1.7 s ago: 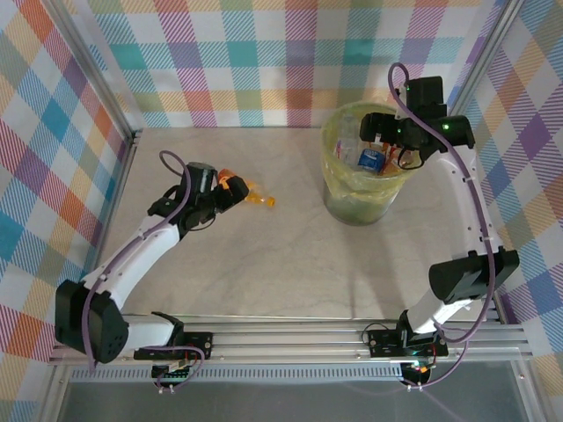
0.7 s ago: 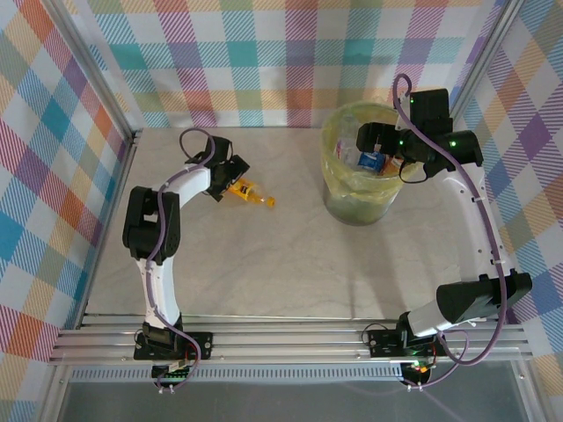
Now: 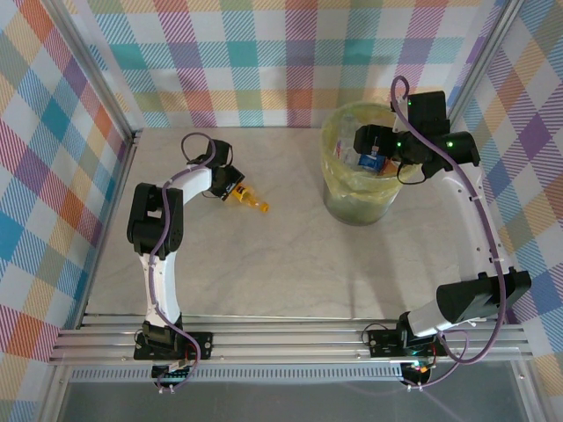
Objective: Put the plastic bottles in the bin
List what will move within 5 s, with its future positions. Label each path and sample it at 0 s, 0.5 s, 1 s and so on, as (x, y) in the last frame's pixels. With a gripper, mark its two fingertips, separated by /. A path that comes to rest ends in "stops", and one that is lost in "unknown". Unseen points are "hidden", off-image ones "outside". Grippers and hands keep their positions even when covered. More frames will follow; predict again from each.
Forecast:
orange plastic bottle: (240, 191) (235, 173) (241, 164) (254, 158) (263, 155) (277, 156) (332, 143) (375, 127) (374, 126) (374, 133) (371, 138)
robot's left gripper: (228, 192)/(238, 181) (225, 166)/(236, 159) (236, 150)/(247, 149) (252, 141)/(260, 139) (265, 138)/(271, 134) (262, 142)/(277, 130) (248, 128)/(267, 118) (234, 148)/(257, 140) (232, 157)/(256, 148) stops
robot's right gripper: (360, 141)/(393, 146) (351, 144)/(381, 150) (313, 160)/(338, 164) (276, 180)/(296, 177) (254, 174)/(272, 169) (263, 173)/(275, 171) (305, 160)/(321, 162) (360, 133)/(378, 139) (365, 136)/(384, 135) (364, 147)/(388, 144) (362, 142)/(397, 138)

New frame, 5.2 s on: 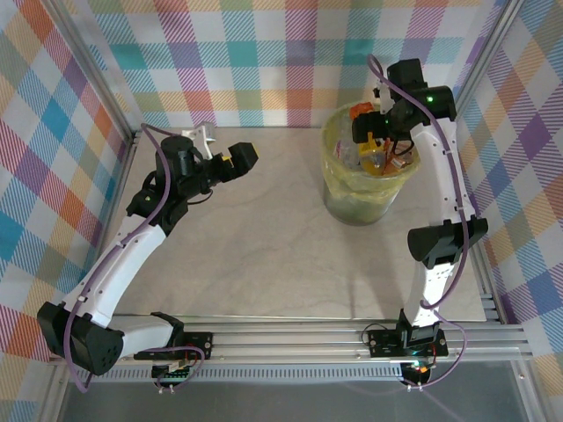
robot's left gripper: (232, 160)/(256, 150) (232, 160)/(255, 150) (233, 160)/(256, 151) (233, 161)/(256, 151) (226, 163)/(251, 153) (207, 174)/(235, 165) (192, 195)/(222, 187) (175, 210)/(207, 201) (168, 213)/(200, 205) (177, 205)/(209, 204) (178, 209)/(209, 208)
robot's right gripper: (362, 135)/(397, 132) (363, 126)/(383, 126) (361, 127)/(383, 127) (357, 124)/(389, 124) (370, 129)/(407, 132) (397, 179)/(435, 189) (397, 226)/(430, 238) (396, 240)/(427, 254) (385, 232)/(419, 234) (379, 225)/(411, 224) (375, 216)/(405, 215)

